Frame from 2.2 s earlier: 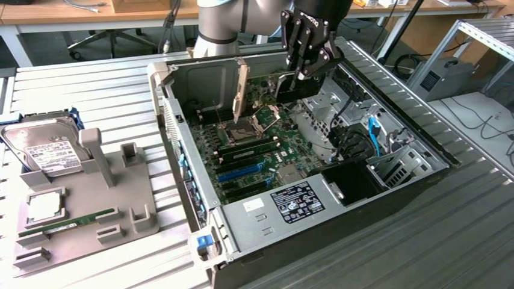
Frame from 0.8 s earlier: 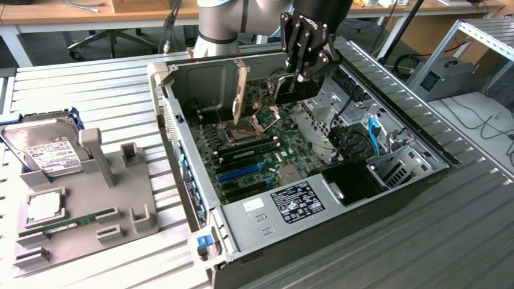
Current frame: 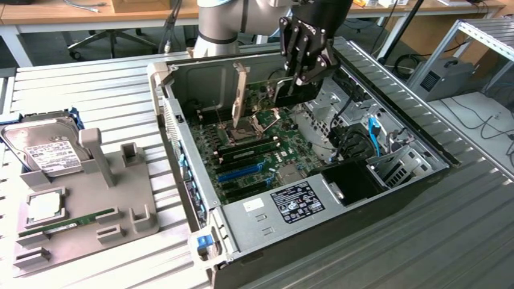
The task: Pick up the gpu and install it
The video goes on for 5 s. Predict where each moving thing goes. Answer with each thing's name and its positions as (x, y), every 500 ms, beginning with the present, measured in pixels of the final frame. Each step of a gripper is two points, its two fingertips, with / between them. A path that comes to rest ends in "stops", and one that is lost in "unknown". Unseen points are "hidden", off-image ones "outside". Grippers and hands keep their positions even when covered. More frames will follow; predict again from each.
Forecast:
graphics card: (277, 96) (276, 98) (275, 100) (274, 102) (273, 105) (272, 107) (271, 109) (271, 110) stops
gripper: (289, 82)/(294, 89) (289, 84)/(294, 90) (288, 87)/(292, 93) (287, 89)/(291, 96) (286, 91)/(291, 98) (285, 93)/(290, 100) (284, 95)/(289, 102) (284, 96)/(288, 103) stops

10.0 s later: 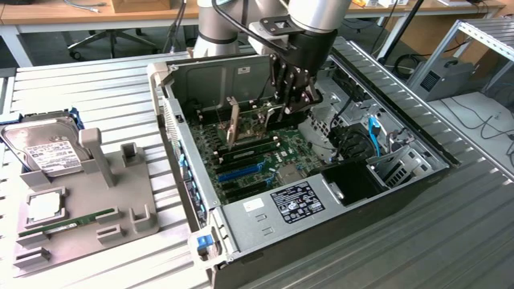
graphics card: (267, 123) (266, 124) (265, 126) (264, 127) (262, 128) (261, 128) (260, 129) (259, 129) stops
gripper: (280, 109)/(284, 116) (278, 112)/(283, 118) (278, 113)/(282, 119) (276, 113)/(280, 120) (273, 114)/(277, 120) (273, 114)/(277, 121) (272, 114)/(276, 121) (272, 115)/(276, 122) (272, 116)/(276, 122) stops

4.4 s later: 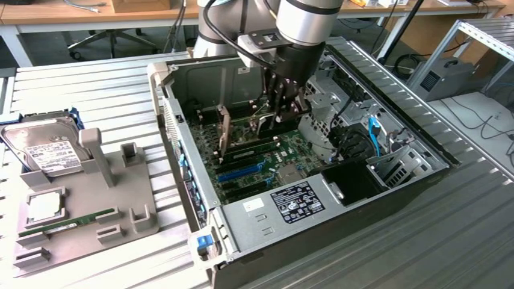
graphics card: (258, 131) (257, 132) (257, 134) (256, 135) (255, 137) (255, 139) (254, 139) (252, 140) (251, 142) stops
gripper: (271, 117)/(275, 123) (270, 118)/(274, 125) (269, 120)/(273, 127) (268, 121)/(272, 128) (269, 123)/(273, 130) (270, 124)/(274, 131) (269, 124)/(273, 131) (266, 125)/(270, 132) (264, 126)/(268, 133) (263, 128)/(267, 135) (265, 130)/(269, 137)

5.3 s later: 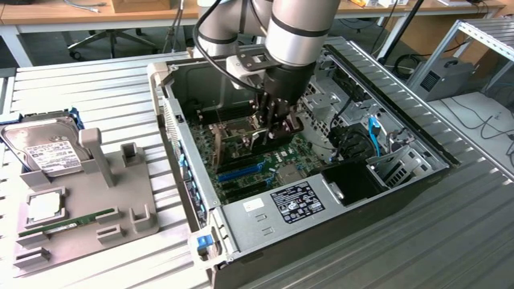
graphics card: (251, 146) (249, 147) (248, 149) (247, 150) (245, 152) (245, 153) stops
gripper: (265, 131)/(269, 138) (264, 133)/(268, 140) (262, 134)/(266, 141) (260, 137)/(264, 144) (259, 138)/(263, 145) stops

